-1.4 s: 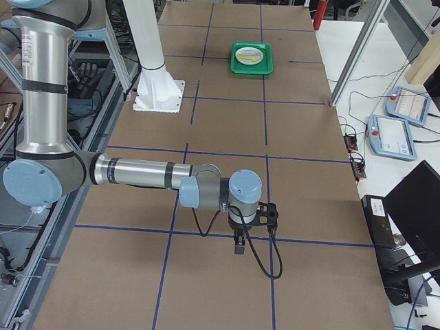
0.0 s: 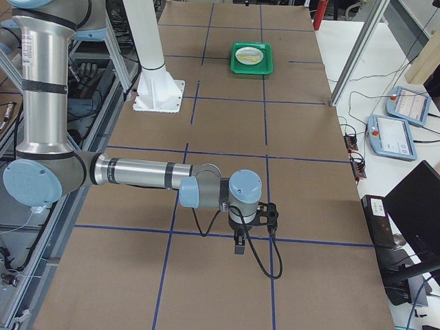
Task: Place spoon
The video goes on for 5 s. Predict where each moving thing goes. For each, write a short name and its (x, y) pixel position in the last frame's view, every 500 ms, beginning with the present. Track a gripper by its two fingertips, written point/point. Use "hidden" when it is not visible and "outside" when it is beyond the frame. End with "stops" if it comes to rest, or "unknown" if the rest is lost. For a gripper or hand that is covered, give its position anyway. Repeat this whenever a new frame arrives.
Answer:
right gripper: outside (252, 25)/(252, 23) (252, 39)/(252, 37) (251, 54)/(251, 51) (249, 58)/(250, 56) (247, 60)/(248, 57) (247, 60)/(247, 58) (247, 59)/(247, 58) (247, 58)/(247, 57) (248, 60)/(248, 59) (250, 62)/(250, 60)

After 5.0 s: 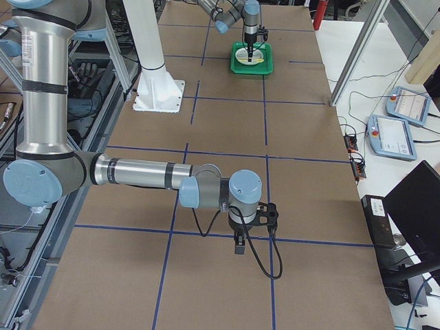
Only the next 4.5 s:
yellow plastic spoon: (252, 60) (251, 67) stops
right gripper: (250, 62)/(250, 60) (248, 68)/(248, 67) (248, 70)/(248, 68) (250, 68)/(250, 66) (251, 60)/(251, 58) (253, 40)/(253, 38) (254, 20)/(254, 18) outside outside outside

